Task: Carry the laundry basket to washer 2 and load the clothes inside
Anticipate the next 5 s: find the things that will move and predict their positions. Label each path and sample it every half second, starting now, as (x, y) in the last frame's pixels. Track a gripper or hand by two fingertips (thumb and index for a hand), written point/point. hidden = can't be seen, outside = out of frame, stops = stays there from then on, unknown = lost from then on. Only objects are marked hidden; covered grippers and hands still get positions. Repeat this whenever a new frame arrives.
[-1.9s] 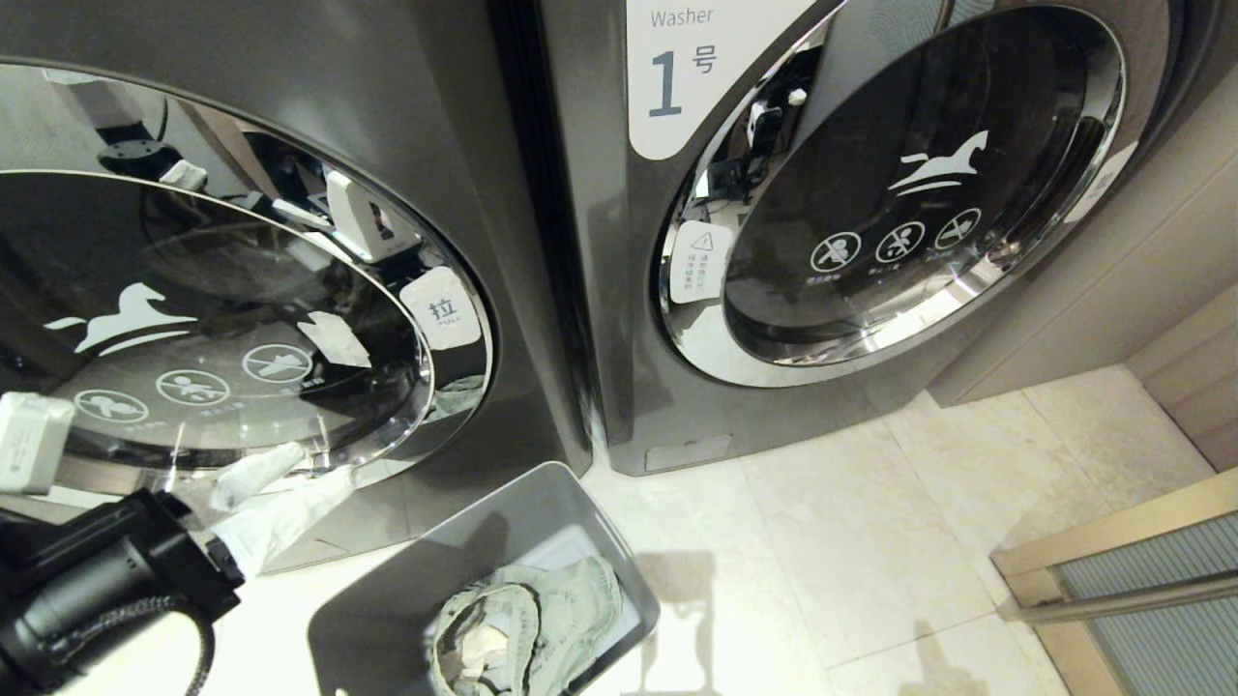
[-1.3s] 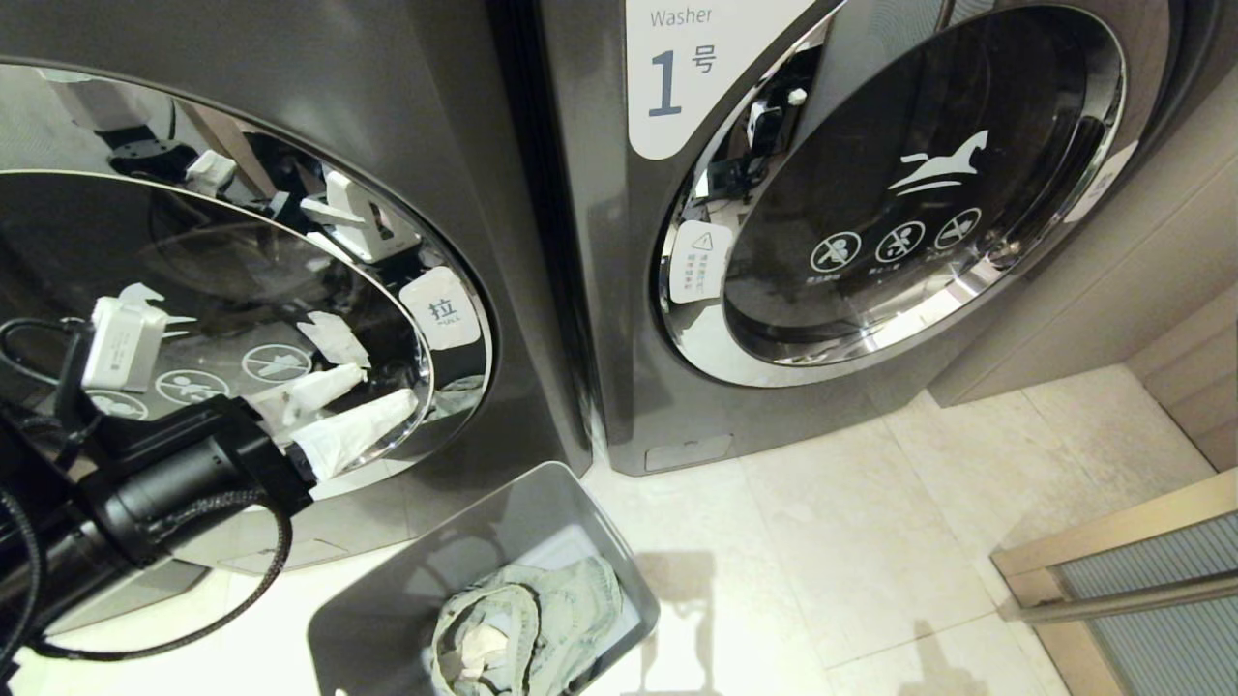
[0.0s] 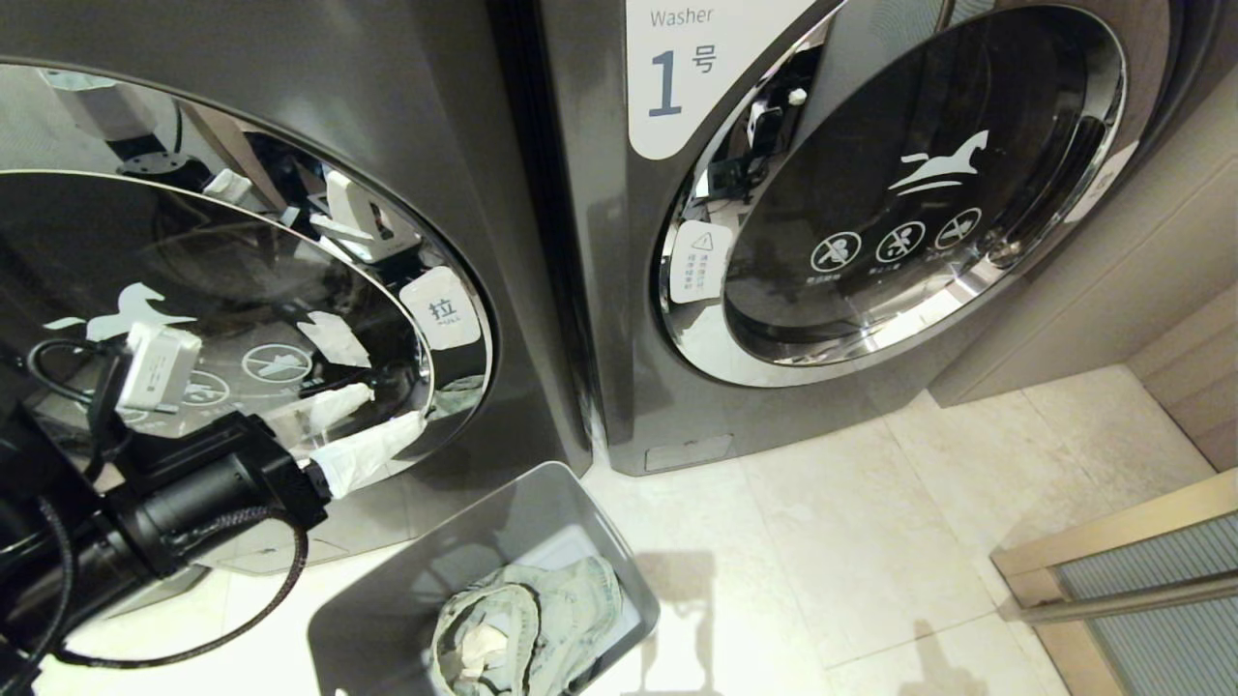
robot's left gripper: (354, 379)/(413, 403) (344, 378)/(406, 399) (336, 382)/(399, 405) (334, 384)/(397, 408) (335, 387)/(398, 410) (336, 389)/(399, 412) (333, 391)/(396, 413) (336, 380)/(398, 399) (344, 371)/(406, 389) (372, 347)/(426, 357) (382, 318)/(427, 318)

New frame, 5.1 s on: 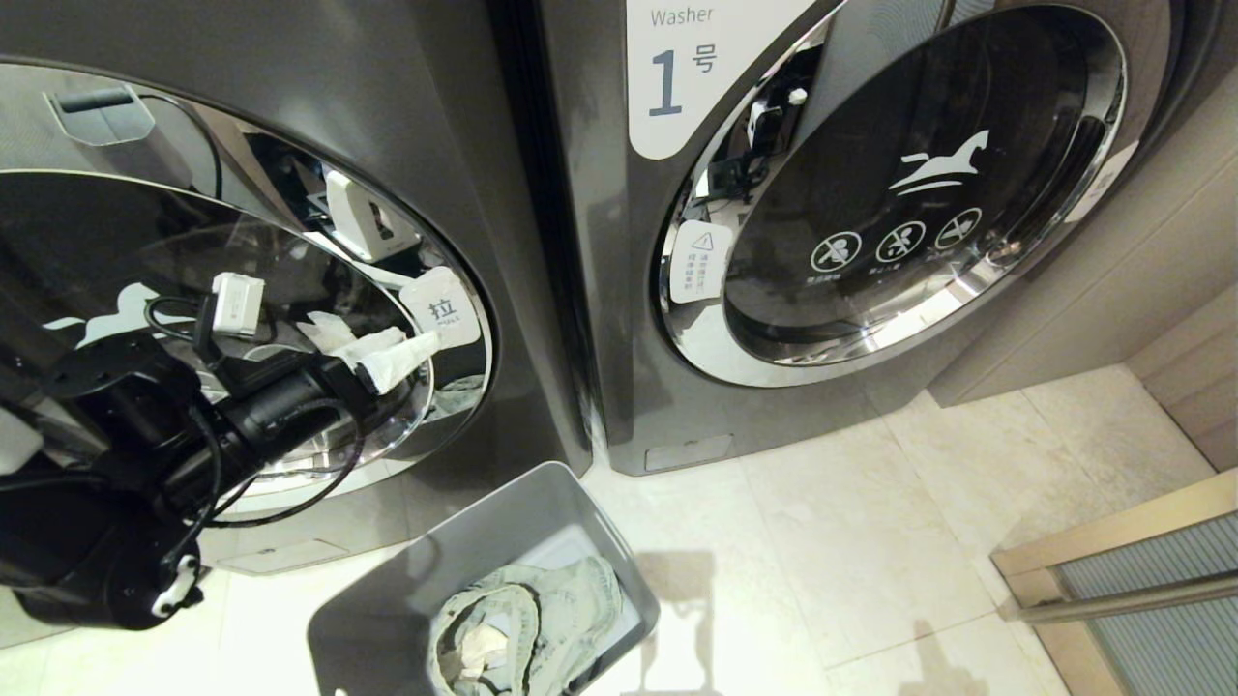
robot's left gripper: (387, 322)/(430, 322) (401, 325)/(444, 326) (421, 317)/(466, 319) (434, 312)/(478, 315) (442, 315)/(486, 317) (455, 316)/(476, 317) (473, 320)/(494, 322) (480, 323)/(500, 326) (474, 331)/(494, 333) stops

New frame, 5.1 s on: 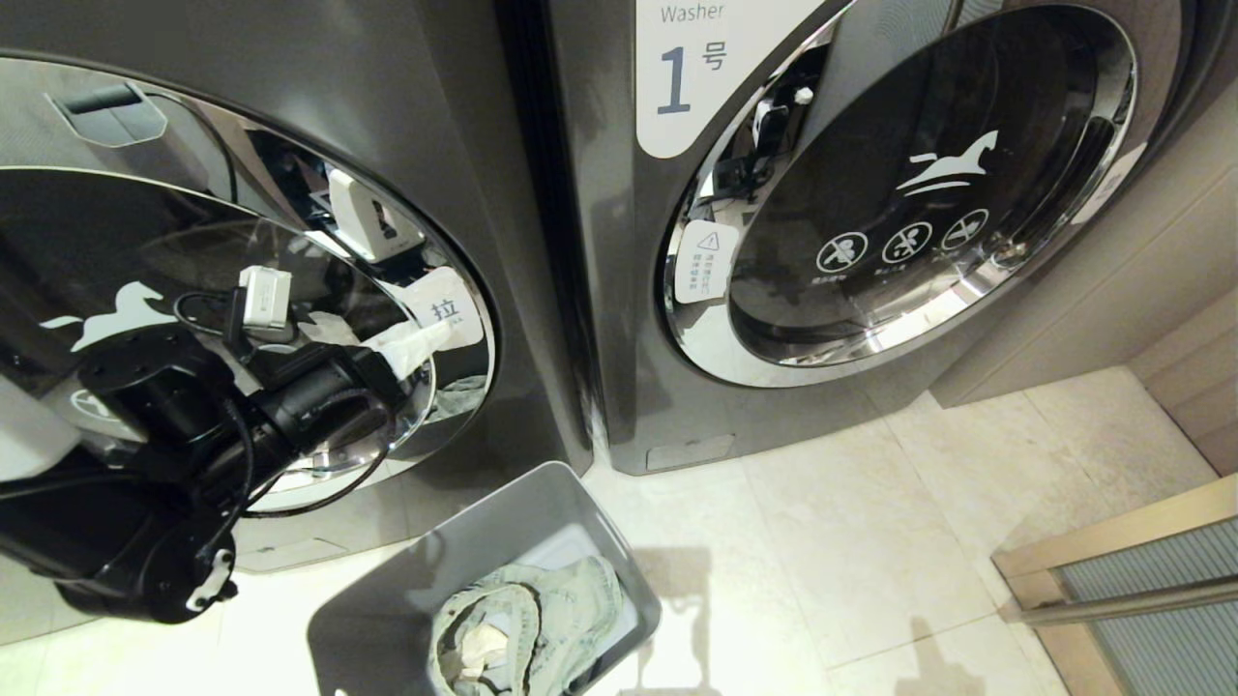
robot's left gripper: (475, 335)/(495, 338) (473, 337)/(494, 340) (467, 349)/(488, 352) (544, 376)/(546, 377) (487, 358)/(489, 358) (334, 386)/(336, 386) (149, 575)/(153, 576) outside outside outside outside

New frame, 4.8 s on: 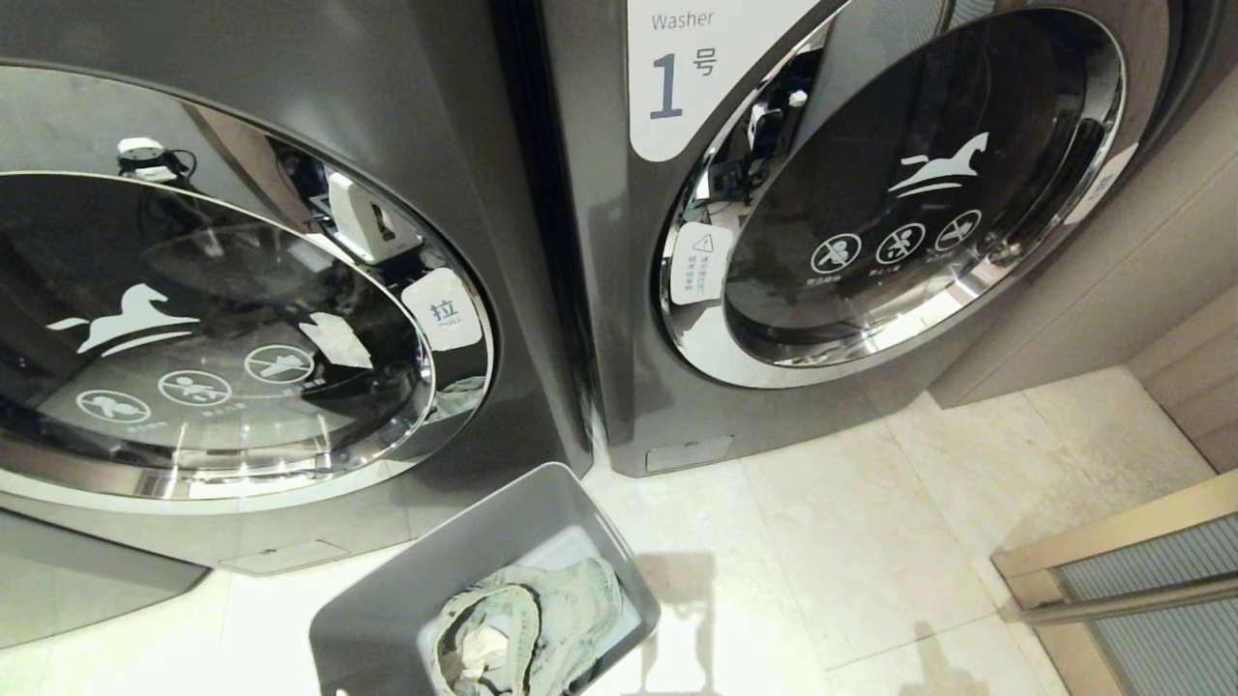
round glass washer door: (213, 302) (196, 308) (172, 319) stops
human hand: outside outside outside outside outside outside outside outside (375, 238)/(222, 259) (372, 270)/(232, 270) (367, 308)/(243, 283)

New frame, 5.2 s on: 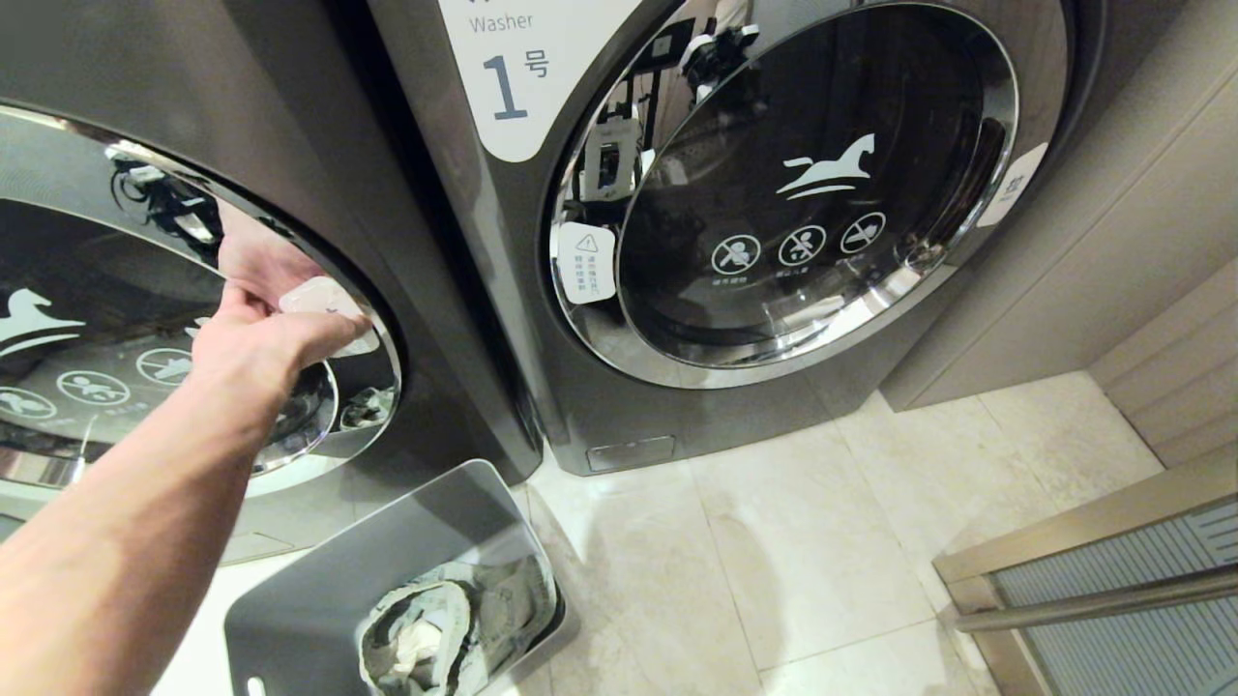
human hand: (366, 323)/(248, 288) (317, 340)/(298, 375) outside outside outside outside outside outside outside outside outside
robot's left gripper: outside outside outside outside outside outside outside outside outside (3, 626)/(9, 627) (221, 468)/(224, 468)

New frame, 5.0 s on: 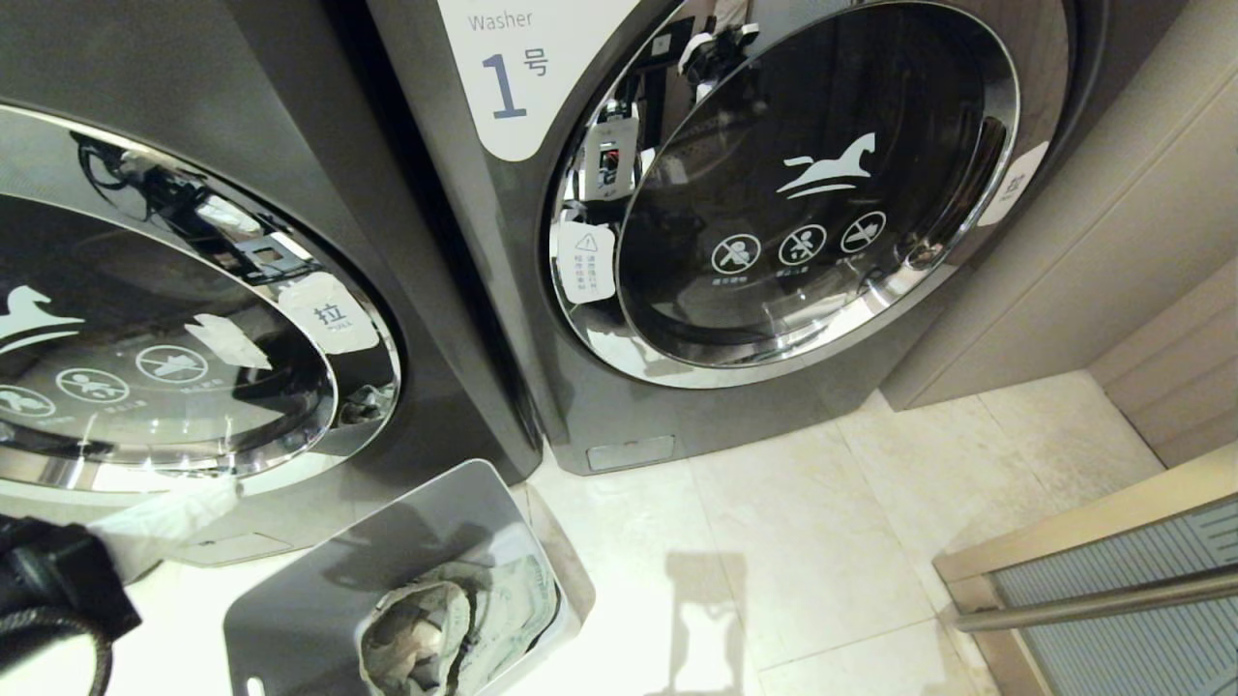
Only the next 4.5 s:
round glass washer door: (170, 323) (170, 323) (170, 323) (170, 323) (170, 323) (170, 323) (170, 326) (169, 333) (167, 343) (165, 354)
robot's left gripper: (221, 468)/(224, 468) (272, 409)/(274, 409) (282, 401)/(306, 403) (283, 361)/(330, 360) (287, 347)/(338, 341) (291, 318)/(340, 314) (324, 292)/(367, 288) (346, 306)/(388, 304) (314, 334)/(359, 332) (251, 361)/(310, 350)

